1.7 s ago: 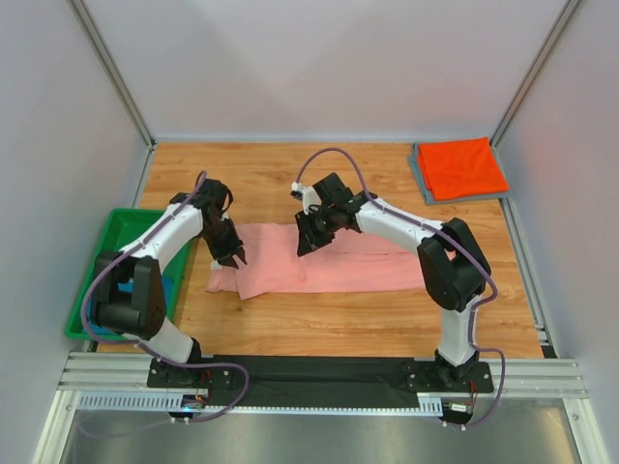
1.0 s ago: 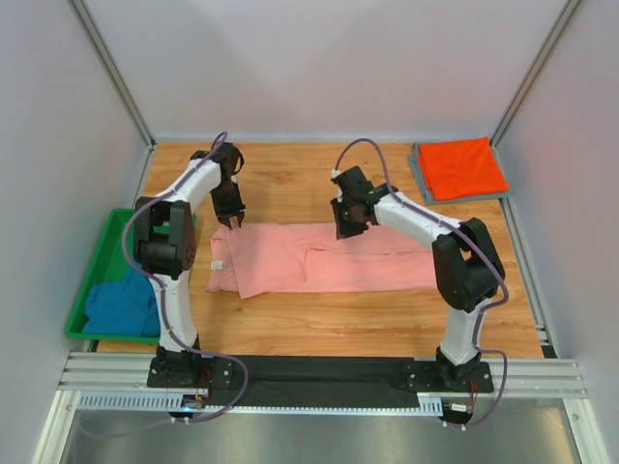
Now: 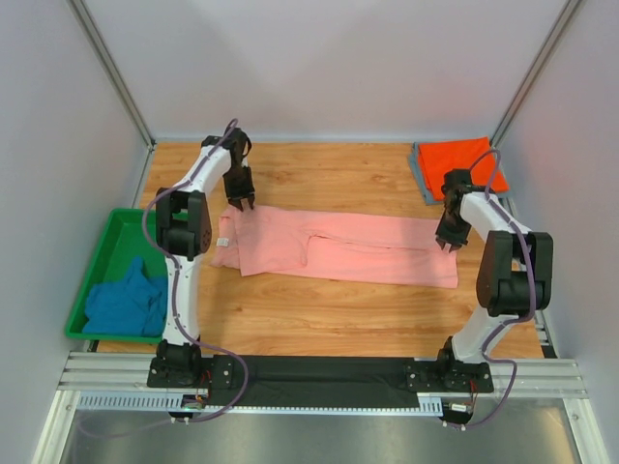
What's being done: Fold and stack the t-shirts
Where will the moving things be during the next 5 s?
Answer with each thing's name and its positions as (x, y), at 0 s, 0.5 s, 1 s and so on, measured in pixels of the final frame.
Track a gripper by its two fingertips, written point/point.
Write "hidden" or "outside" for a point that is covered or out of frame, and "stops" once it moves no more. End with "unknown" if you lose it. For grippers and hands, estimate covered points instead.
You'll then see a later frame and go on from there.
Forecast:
pink t-shirt: (331, 246) (334, 246) (343, 240) (352, 234) (350, 233) (339, 225) (328, 220) (325, 222) (322, 232) stops
robot's left gripper: (244, 209)/(252, 208) (258, 233)/(266, 231) (273, 202)/(282, 199) (293, 180)/(302, 176) (295, 221)/(304, 219) (267, 200)/(276, 196) (279, 195)/(288, 191) (282, 219)/(292, 216) (314, 248)/(323, 246) (342, 277)/(351, 275) (349, 285)/(358, 284)
robot's right gripper: (445, 248)/(450, 250) (440, 244)/(445, 246) (447, 249)/(456, 253) (430, 245)/(439, 249) (432, 245)/(441, 249) (427, 253)/(435, 256) (396, 284)/(399, 284) (382, 300)/(384, 300) (375, 310)/(380, 310) (388, 299)/(389, 299) (401, 304)/(402, 304)

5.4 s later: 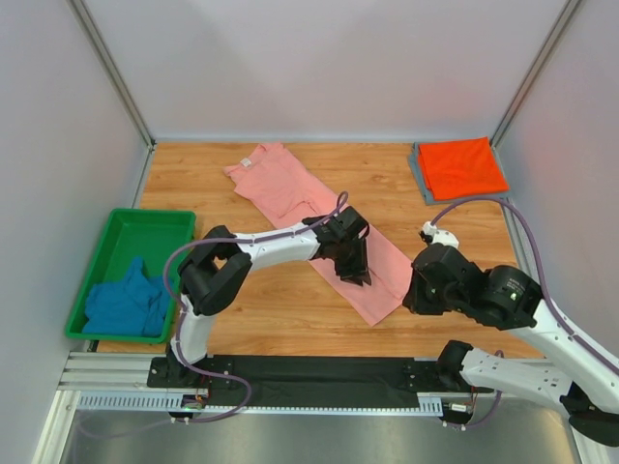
robot's left gripper: (364, 284)/(370, 283) (325, 327)/(331, 326) (302, 298)/(309, 295) (276, 210)/(280, 208) (268, 207)/(272, 205) (260, 197)/(263, 195) (262, 188)/(267, 185) (262, 189)/(269, 184) (293, 265)/(303, 260) (308, 304)/(321, 297) (315, 319)/(327, 313)
robot's right gripper: (404, 302)/(405, 302) (398, 299)/(400, 299) (388, 290)/(389, 290) (381, 283)/(382, 283) (380, 286)/(380, 286) (359, 298)/(359, 298) (335, 315)/(335, 315) (351, 278)/(357, 278) (383, 270)/(395, 273) (386, 275)/(395, 278) (391, 286)/(397, 288)

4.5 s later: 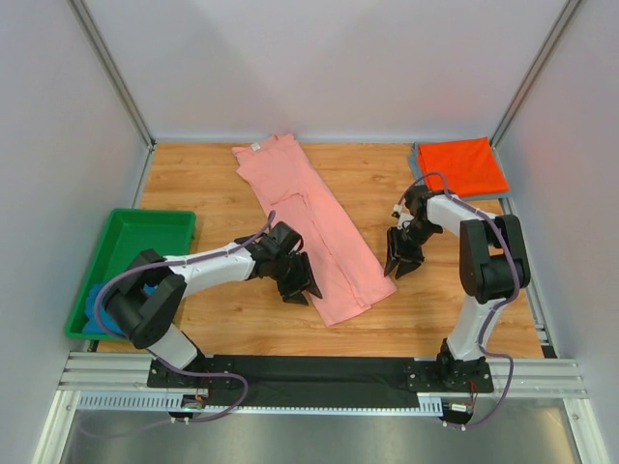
pink t-shirt: (315, 231) (315, 232) (314, 234) (313, 235) (311, 241) (309, 246) stops
robot's left gripper: (308, 302)/(321, 296) (314, 318)/(327, 312) (318, 321)/(327, 317) (307, 322)/(307, 322) (270, 341)/(286, 337) (278, 347)/(293, 341) (288, 347)/(288, 347) (276, 350)/(282, 348) (277, 350)/(289, 344) (278, 348)/(291, 342) (285, 346)/(285, 346)
robot's right gripper: (386, 275)/(395, 277) (390, 286)/(397, 288) (394, 286)/(394, 286) (385, 305)/(385, 305) (366, 324)/(367, 324) (368, 325)/(376, 326) (371, 331)/(374, 331) (369, 337)/(372, 337) (364, 331)/(372, 332) (365, 336)/(370, 336) (367, 336)/(367, 336)

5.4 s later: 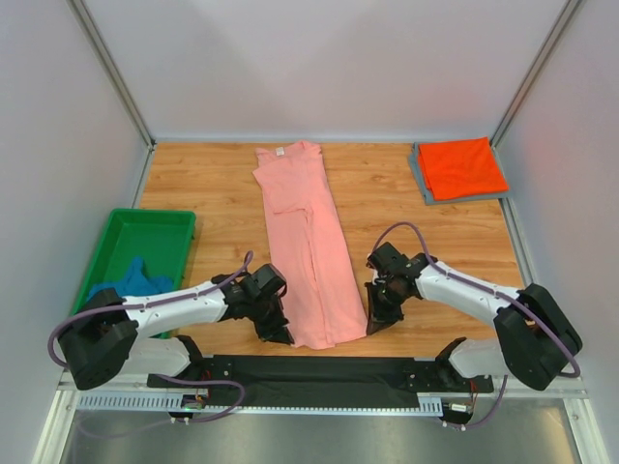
pink t-shirt: (309, 247) (306, 233) (303, 218) (301, 209) stops
robot's left gripper: (292, 341)/(292, 341) (290, 310)/(290, 310) (281, 258)/(281, 258) (270, 229)/(270, 229) (271, 221)/(271, 221) (268, 219)/(269, 218) (263, 207)/(268, 203) (269, 216)/(273, 213) (254, 211)/(266, 205) (264, 263)/(277, 256) (269, 267)/(279, 263)
robot's right gripper: (367, 333)/(367, 333) (353, 294)/(353, 294) (342, 238)/(342, 238) (333, 214)/(333, 214) (335, 211)/(335, 211) (335, 203)/(335, 203) (342, 209)/(345, 210) (348, 244)/(352, 245) (351, 247)/(360, 247) (344, 249)/(354, 250) (344, 258)/(351, 259)

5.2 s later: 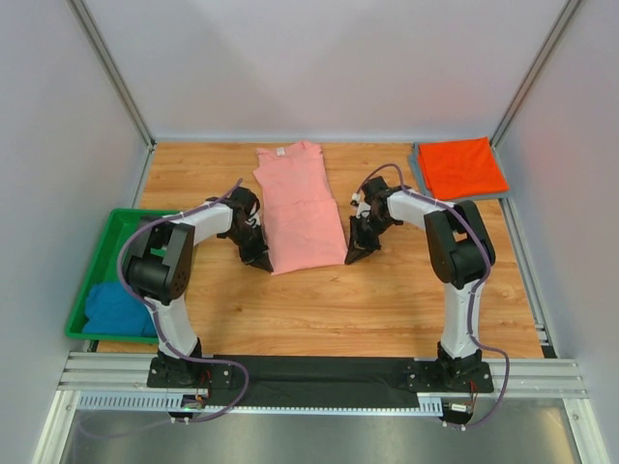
pink t-shirt: (300, 208) (304, 227) (308, 246) (308, 246) (308, 246) (308, 246) (308, 251) (309, 255) (308, 249) (306, 238) (305, 231)
robot's left gripper: (272, 270)/(272, 270) (268, 296)/(268, 296) (260, 316)/(273, 310) (266, 321)/(274, 317) (269, 318)/(277, 313) (273, 314)/(273, 314) (272, 317)/(272, 317) (271, 322)/(271, 322) (271, 301)/(271, 301) (269, 248)/(269, 248) (269, 204)/(269, 204)
robot's right gripper: (347, 263)/(347, 263) (351, 293)/(351, 293) (349, 310)/(357, 311) (350, 313)/(357, 314) (350, 313)/(355, 314) (353, 313)/(353, 313) (356, 311)/(356, 311) (360, 311)/(360, 311) (353, 287)/(353, 287) (339, 242)/(339, 242) (332, 202)/(332, 202)

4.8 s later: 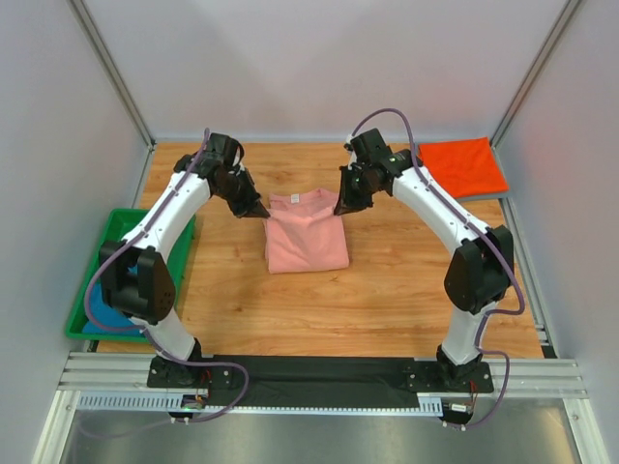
pink t-shirt: (306, 232) (305, 229) (303, 219) (302, 208) (302, 208) (304, 213) (306, 247) (307, 259) stops
robot's left gripper: (268, 215)/(268, 215) (269, 198)/(269, 198) (273, 179)/(273, 178) (262, 185)/(271, 178) (259, 229)/(270, 224) (267, 238)/(267, 238) (273, 285)/(274, 285) (262, 250)/(272, 247) (265, 233)/(274, 232) (270, 233)/(276, 233) (273, 232)/(273, 232)
robot's right gripper: (336, 213)/(336, 213) (329, 197)/(329, 197) (335, 185)/(336, 185) (336, 198)/(346, 201) (330, 229)/(340, 232) (334, 244)/(334, 244) (347, 277)/(347, 277) (342, 256)/(351, 256) (341, 230)/(350, 230) (339, 236)/(347, 237) (342, 234)/(342, 234)

